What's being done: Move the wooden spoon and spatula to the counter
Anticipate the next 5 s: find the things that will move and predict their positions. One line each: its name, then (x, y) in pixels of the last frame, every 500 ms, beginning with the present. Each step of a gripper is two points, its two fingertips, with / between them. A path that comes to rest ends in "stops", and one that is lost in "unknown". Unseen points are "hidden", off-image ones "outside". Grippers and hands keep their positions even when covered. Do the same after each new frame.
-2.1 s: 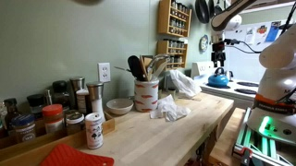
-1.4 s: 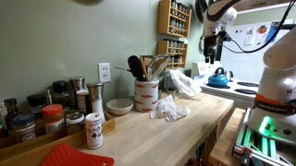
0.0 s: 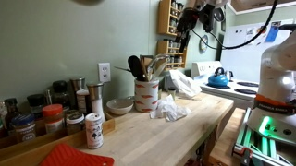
gripper: (181, 52)/(178, 44) (163, 53)/(153, 45) (162, 53)/(152, 45) (159, 50)/(146, 43) (152, 51)/(135, 46) (148, 54)/(130, 50) (147, 55)/(129, 51) (145, 59)/(127, 55) (144, 60)/(127, 56) (141, 62)/(130, 60) (141, 62)/(136, 61)

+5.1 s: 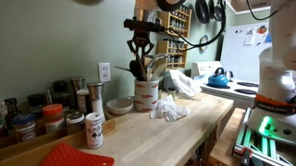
wooden spoon: (147, 82) (147, 81) (148, 82) (148, 82) (148, 82) (148, 82) (148, 82) (147, 81) (147, 81) (147, 72) (147, 61)
gripper: (141, 62)/(137, 61) (142, 60)/(141, 60) (146, 60)/(138, 59) (151, 58)/(134, 56) (151, 57)/(133, 54) (150, 61)/(135, 59) (150, 62)/(133, 61) (146, 67)/(137, 66) (145, 67)/(141, 66) (145, 62)/(141, 62) (146, 48)/(143, 48)

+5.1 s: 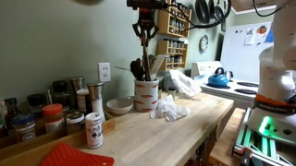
wooden spoon: (147, 59) (147, 53) (146, 80) (146, 80) (146, 80) (146, 80) (146, 80) (146, 80) (147, 79) (148, 67) (150, 50)
blue spatula with black handle: (148, 82) (148, 82) (148, 82) (148, 82) (148, 82) (148, 82) (148, 82) (147, 82) (147, 81) (148, 70) (149, 54)
gripper: (147, 46)/(143, 46) (148, 37)/(144, 37) (151, 26)/(147, 25) (153, 30)/(144, 30) (151, 45)/(138, 45) (146, 54)/(135, 53) (148, 61)/(138, 61) (145, 64)/(141, 64) (144, 63)/(142, 63) (146, 52)/(144, 52) (150, 32)/(147, 33)

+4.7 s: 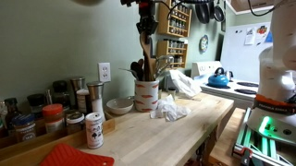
wooden spoon: (149, 59) (151, 42) (154, 32) (159, 28) (163, 24) (168, 22) (173, 28) (178, 34) (183, 40) (186, 45) (189, 50)
blue spatula with black handle: (148, 63) (149, 46) (152, 36) (156, 32) (160, 29) (165, 26) (171, 32) (178, 37) (184, 42) (187, 48) (190, 53)
gripper: (148, 43)/(145, 43) (150, 27)/(148, 27) (154, 17)/(151, 17) (155, 13)/(152, 14) (158, 5)/(155, 6) (167, 1)/(163, 1) outside (181, 11)/(177, 12) (180, 28)/(177, 29) (184, 37)/(181, 38) (188, 38)/(185, 38)

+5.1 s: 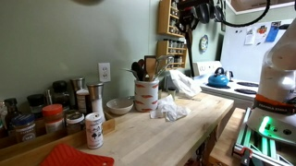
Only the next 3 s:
wooden spoon: (190, 51) (195, 62) (201, 72) (205, 81) (204, 85) (211, 102) (213, 106)
blue spatula with black handle: (190, 54) (195, 64) (201, 75) (205, 83) (204, 87) (206, 102) (205, 105)
gripper: (189, 38)/(187, 39) (199, 47)/(197, 48) (205, 63)/(203, 64) (201, 69)/(199, 71) (202, 71)/(196, 73) (201, 70)/(193, 74) (199, 66)/(187, 69)

